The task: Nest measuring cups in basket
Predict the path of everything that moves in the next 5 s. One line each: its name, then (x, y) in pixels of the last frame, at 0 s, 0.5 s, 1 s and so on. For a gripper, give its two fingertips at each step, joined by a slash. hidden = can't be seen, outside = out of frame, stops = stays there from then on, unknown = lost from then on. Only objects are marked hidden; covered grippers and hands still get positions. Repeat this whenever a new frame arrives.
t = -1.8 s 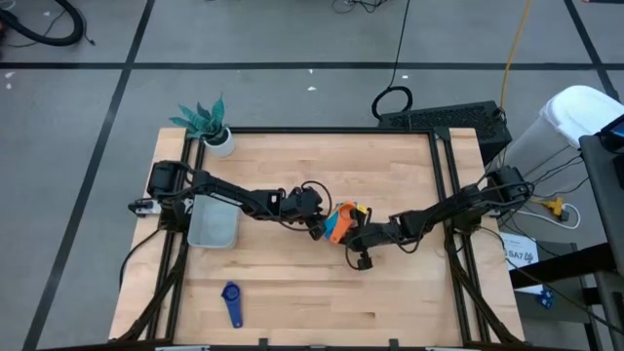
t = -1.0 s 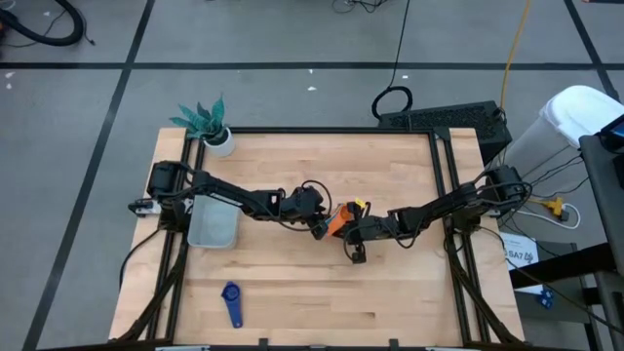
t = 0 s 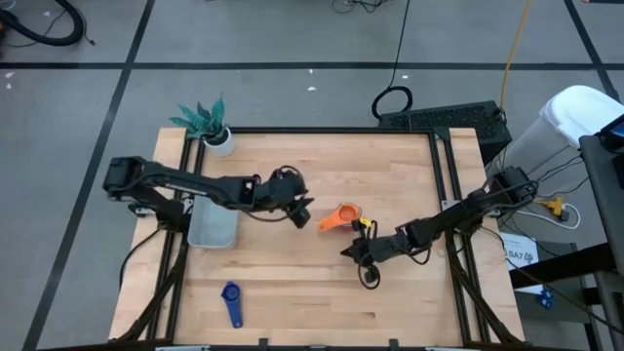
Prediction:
dark blue measuring cup: (232, 302) (232, 302) (232, 302) hidden hidden hidden (236, 307) (246, 304) (281, 273) (305, 236) (325, 212)
robot's left gripper: (309, 192)/(314, 200) (269, 240)/(275, 247) (239, 282)/(246, 289) (223, 291)/(231, 297) (224, 288)/(232, 294) (223, 287)/(230, 293) (233, 290)/(236, 293) (239, 290)/(240, 290) (279, 259)/(279, 259) (316, 207)/(316, 208) (335, 202)/(335, 202)
robot's right gripper: (340, 253)/(340, 253) (356, 246)/(356, 246) (371, 236)/(371, 236) stops

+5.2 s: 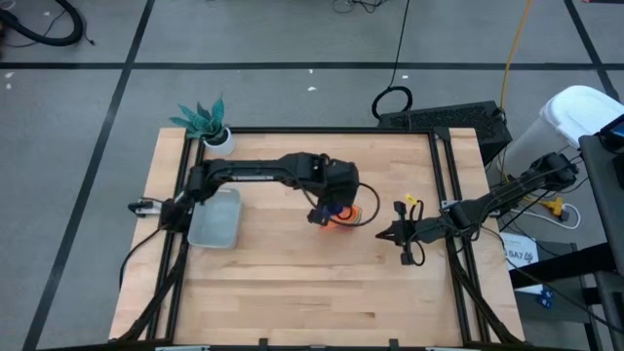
dark blue measuring cup: (331, 210) (338, 214) (340, 217) (341, 217) (342, 217) (342, 217) (342, 217) hidden hidden hidden hidden
robot's left gripper: (339, 199)/(338, 199) (351, 202)/(351, 202) (351, 203)/(351, 204) (352, 204)/(351, 205) (353, 201)/(351, 205) (350, 197)/(349, 200) (346, 201)/(346, 206) (333, 204)/(339, 221) (329, 209)/(338, 231) stops

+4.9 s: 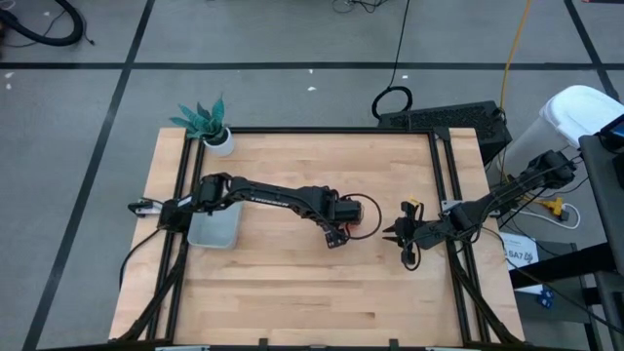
dark blue measuring cup: hidden hidden hidden hidden hidden hidden hidden hidden (316, 186) (259, 182) (233, 194)
orange measuring cup: hidden (345, 216) (345, 216) (345, 217) (346, 218) hidden hidden hidden (316, 188) (260, 184) (234, 195)
red measuring cup: (345, 219) (347, 219) (347, 219) (347, 220) (347, 221) (342, 216) hidden hidden (318, 191) (263, 186) (237, 198)
robot's left gripper: (331, 208)/(338, 230) (326, 209)/(332, 231) (328, 209)/(335, 230) (330, 218)/(333, 227) (329, 218)/(331, 226) (320, 208)/(323, 216) (310, 201)/(313, 209) (309, 203)/(312, 212) (299, 190)/(303, 198) (249, 191)/(256, 198) (220, 205)/(228, 210)

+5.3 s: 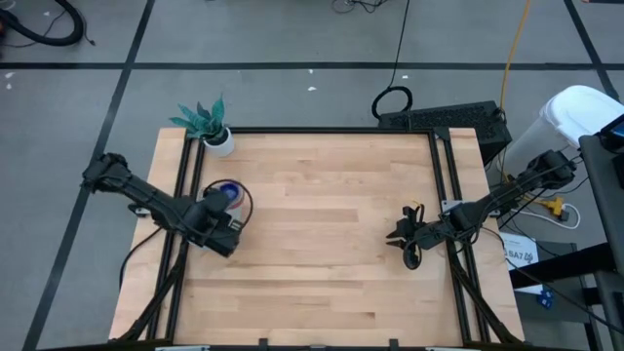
dark blue measuring cup: (225, 199) (216, 208) (215, 212) (215, 211) (215, 209) (216, 207) (217, 210) (216, 214) stops
orange measuring cup: (226, 200) (218, 209) (216, 213) (216, 212) (217, 210) (218, 208) (219, 211) (218, 214) stops
red measuring cup: (229, 202) (221, 211) (219, 214) (219, 214) (220, 212) (220, 211) (221, 213) stops
robot's left gripper: (214, 211)/(223, 215) (205, 220)/(214, 224) (206, 225)/(214, 228) (207, 224)/(215, 226) (209, 223)/(218, 224) (210, 223)/(218, 224) (210, 226)/(219, 227) (214, 233)/(223, 233) (211, 233)/(220, 234) stops

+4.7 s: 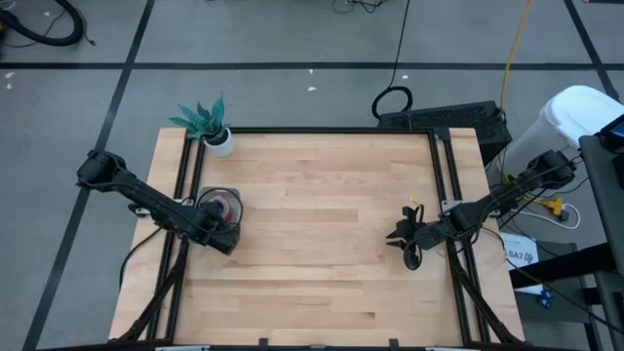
robot's left gripper: (212, 232)/(221, 233) (207, 232)/(226, 233) (210, 231)/(224, 232) (207, 227)/(225, 229) (207, 227)/(225, 229) (203, 214)/(222, 217) (245, 192)/(258, 198) (262, 208)/(263, 209) (256, 216)/(256, 216) (251, 222)/(251, 222) (243, 227)/(243, 227)

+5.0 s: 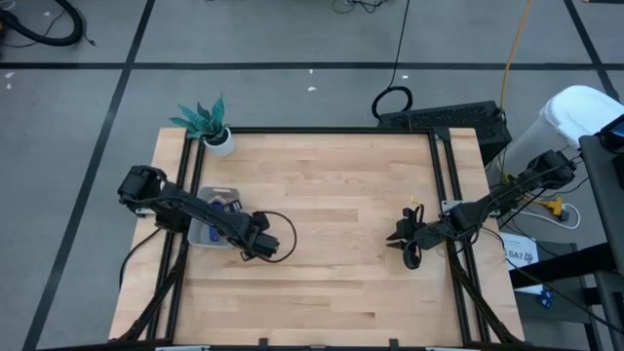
robot's left gripper: (243, 227)/(243, 227) (241, 227)/(241, 227) (245, 218)/(245, 218) (237, 215)/(237, 215) (239, 210)/(239, 210) (233, 204)/(233, 204) (236, 203)/(236, 203) (275, 187)/(275, 187) (242, 181)/(242, 181) (224, 176)/(224, 176) (222, 189)/(222, 189)
robot's right gripper: (387, 245)/(387, 240) (387, 245)/(387, 240) (387, 245)/(387, 240) (387, 246)/(387, 241) (387, 246)/(387, 241) (387, 246)/(387, 241) (387, 246)/(387, 241) (385, 246)/(384, 241) (398, 217)/(399, 211) (412, 202)/(412, 202) (408, 209)/(408, 209)

